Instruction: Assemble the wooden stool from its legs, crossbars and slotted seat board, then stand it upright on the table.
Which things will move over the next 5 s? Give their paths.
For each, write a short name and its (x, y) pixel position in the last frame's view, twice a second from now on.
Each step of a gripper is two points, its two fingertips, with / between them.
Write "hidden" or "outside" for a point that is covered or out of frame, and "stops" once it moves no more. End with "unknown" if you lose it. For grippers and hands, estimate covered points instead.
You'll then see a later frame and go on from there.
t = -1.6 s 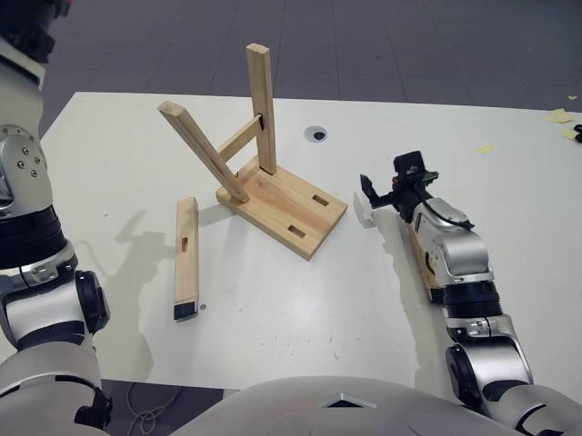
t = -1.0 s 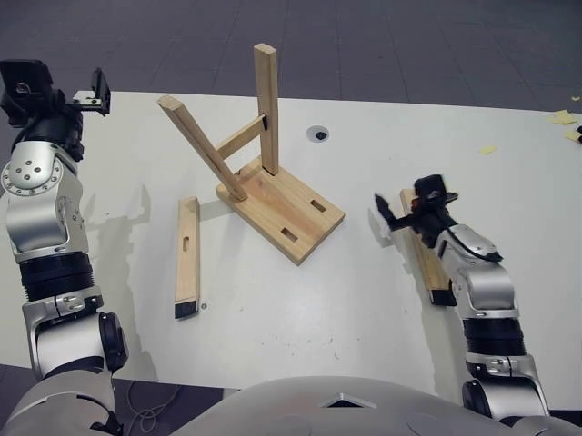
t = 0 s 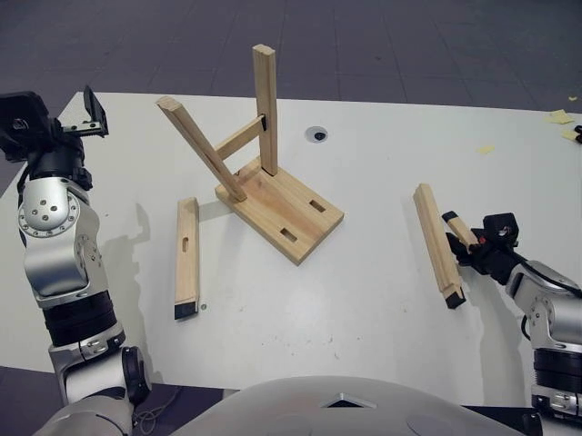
slotted wooden leg with black tip: (186, 258) (186, 258) (186, 258) (186, 258) (186, 258) (186, 258) (186, 258) (187, 257) (188, 253) (187, 244) (187, 244)
short wooden crossbar with black ends: (465, 236) (473, 207) (457, 135) (370, 48) (342, 59) (344, 60) (259, 39) (128, 153) (159, 189) (174, 189) (173, 187)
left gripper: (7, 94)/(87, 84) (3, 65)/(52, 47) (0, 41)/(24, 17) (371, 15)/(390, 11) (356, 8)/(375, 9) (348, 2)/(365, 7) (245, 20)/(260, 21) (94, 108)/(107, 112) (138, 147)/(148, 150) (160, 149)/(169, 151) (157, 145)/(166, 147)
right gripper: (447, 233)/(474, 229) (461, 203)/(484, 198) (446, 126)/(470, 118) (357, 51)/(388, 34) (327, 63)/(356, 49) (327, 59)/(357, 46) (350, 72)/(400, 52) (447, 96)/(528, 85) (442, 102)/(521, 94) (431, 106)/(508, 99) (426, 107)/(503, 98)

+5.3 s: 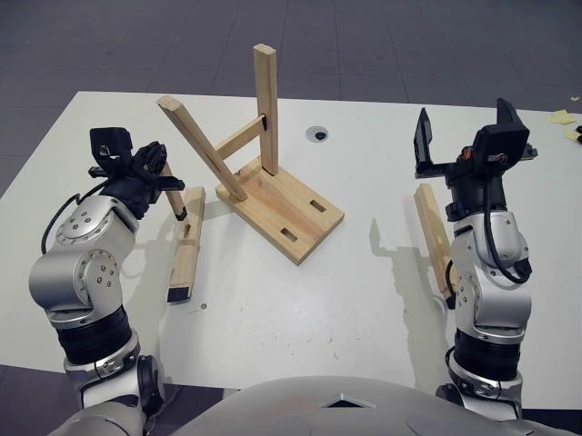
wooden stool seat with two legs and crossbar: (255, 173) (255, 173) (255, 173) (255, 173) (255, 173) (255, 173) (255, 173) (255, 173) (255, 173) (261, 170) (266, 168)
slotted wooden leg with black tip: (187, 244) (187, 244) (186, 236) (187, 230) (182, 258) (173, 289) (173, 290) (173, 290) (176, 261) (192, 229) (204, 210)
short wooden crossbar with black ends: (172, 186) (176, 198) (180, 190) (182, 176) (182, 196) (175, 215) (161, 236) (153, 281) (164, 253) (150, 148) (138, 74)
left gripper: (155, 143)/(165, 145) (162, 156)/(172, 158) (168, 150)/(178, 151) (171, 136)/(181, 137) (173, 153)/(183, 154) (175, 169)/(186, 171) (176, 189)/(186, 194) (176, 237)/(185, 243) (186, 217)/(194, 223) (155, 97)/(166, 103) (130, 11)/(144, 17)
right gripper: (424, 107)/(500, 98) (424, 108)/(501, 99) (420, 108)/(496, 98) (414, 106)/(489, 95) (415, 104)/(491, 92) (417, 104)/(493, 93) (424, 107)/(499, 97) (428, 106)/(505, 97) (428, 103)/(505, 94) (422, 92)/(498, 83) (372, 53)/(450, 45)

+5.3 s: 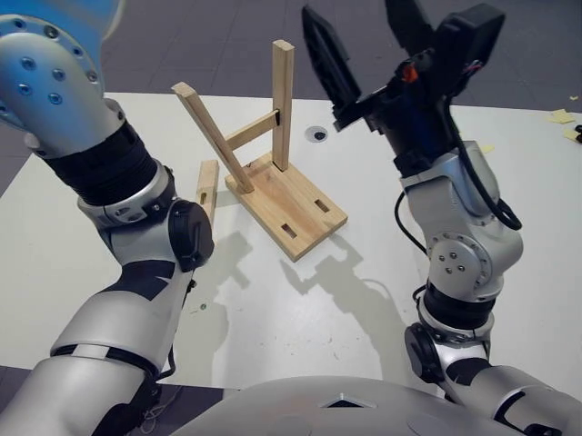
short wooden crossbar with black ends: hidden (296, 18) hidden hidden (150, 148) (193, 164) (185, 173) (189, 183) (187, 186) (189, 188) (185, 184)
left gripper: outside (291, 0)/(315, 0) outside outside (123, 107)/(135, 113) (169, 128)/(180, 133) (163, 140)/(174, 144) (174, 152)/(185, 155) (171, 159)/(182, 162) (162, 152)/(184, 153) (132, 125)/(180, 123)
right gripper: (305, 6)/(387, 0) (259, 35)/(326, 25) (304, 48)/(368, 38) (357, 69)/(420, 62) (408, 103)/(470, 103) (399, 105)/(460, 105) stops

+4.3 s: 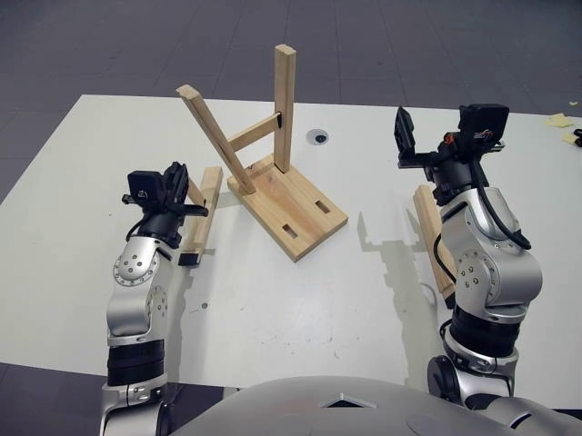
wooden stool seat with two legs and crossbar: (266, 168) (266, 168) (266, 168) (266, 168) (273, 165) (274, 165) stops
slotted wooden leg with black tip: (202, 216) (200, 214) (198, 212) (197, 212) (197, 212) (197, 212) (197, 212) (199, 210) (200, 209) (206, 208) (216, 208)
short wooden crossbar with black ends: (191, 189) (186, 186) (182, 182) (180, 181) (181, 181) (182, 181) (181, 181) (186, 180) (189, 179) (235, 190) (252, 203)
left gripper: (175, 163)/(185, 164) (144, 136)/(181, 135) (114, 109)/(177, 105) (111, 100)/(184, 99) (126, 103)/(197, 106) (128, 101)/(200, 105) (123, 100)/(195, 103) (124, 102)/(196, 102) (118, 91)/(194, 88) (155, 133)/(217, 134) (155, 119)/(220, 122)
right gripper: (400, 107)/(461, 106) (398, 107)/(459, 105) (396, 106)/(457, 104) (393, 107)/(454, 105) (393, 107)/(453, 104) (393, 108)/(453, 106) (391, 106)/(451, 104) (383, 110)/(442, 108) (379, 112)/(437, 109) (376, 111)/(434, 108) (375, 115)/(433, 112)

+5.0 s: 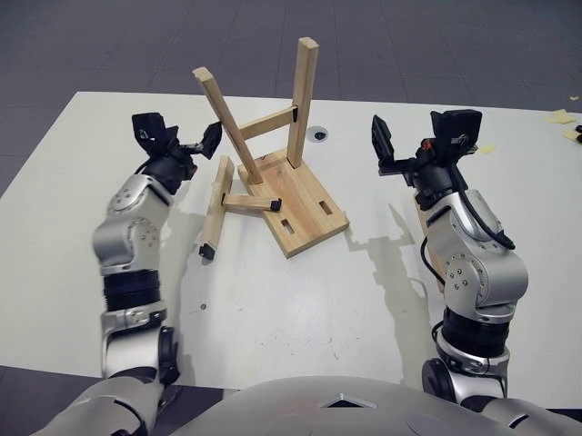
slotted wooden leg with black tip: (216, 208) (215, 204) (213, 201) (166, 143) hidden (329, 29) (362, 57) (376, 71) (385, 91) (389, 132) (384, 152)
short wooden crossbar with black ends: (252, 203) (249, 206) (246, 210) (202, 151) hidden hidden (405, 64) (417, 88) (373, 103) (342, 145) (338, 170)
left gripper: (155, 119)/(220, 122) (171, 171)/(216, 178) (188, 223)/(213, 233) (148, 167)/(166, 174) outside (303, 82)/(321, 84) (320, 119)/(338, 122) (328, 129)/(346, 135) (189, 52)/(238, 56) (88, 2)/(152, 0) (86, 9)/(144, 0)
right gripper: (375, 115)/(433, 112) (379, 126)/(437, 126) (384, 137)/(442, 140) (413, 76)/(473, 78) (424, 0)/(481, 0) (403, 0)/(450, 0) (396, 0)/(433, 0) (416, 0)/(439, 0) (404, 33)/(427, 34) (388, 91)/(409, 92) (378, 118)/(397, 117)

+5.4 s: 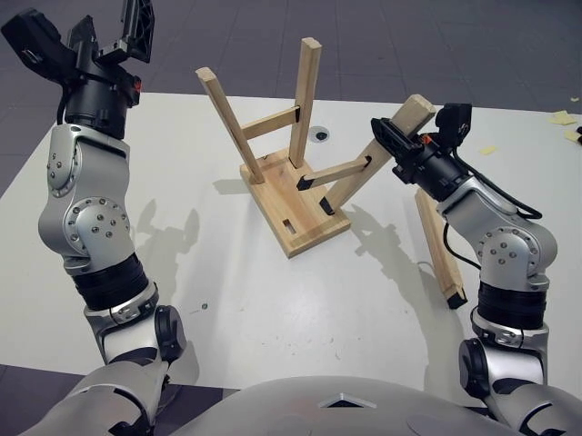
wooden stool seat with two legs and crossbar: (280, 162) (286, 171) (287, 174) (286, 174) (282, 174) stops
slotted wooden leg with black tip: (379, 154) (388, 142) (390, 134) (386, 140) (381, 151) (391, 151) stops
short wooden crossbar with black ends: (334, 173) (340, 170) (346, 168) (350, 182) (347, 197) (351, 190) stops
left gripper: (89, 15)/(145, 0) (106, 25)/(163, 2) (119, 29)/(175, 9) (126, 33)/(180, 13) (129, 35)/(183, 15) (129, 42)/(183, 23) (131, 49)/(184, 30) (133, 52)/(184, 34) (134, 56)/(185, 38) stops
right gripper: (371, 121)/(389, 119) (375, 113)/(393, 108) (376, 106)/(392, 100) (366, 120)/(376, 110) (358, 134)/(366, 122) (372, 128)/(381, 120) stops

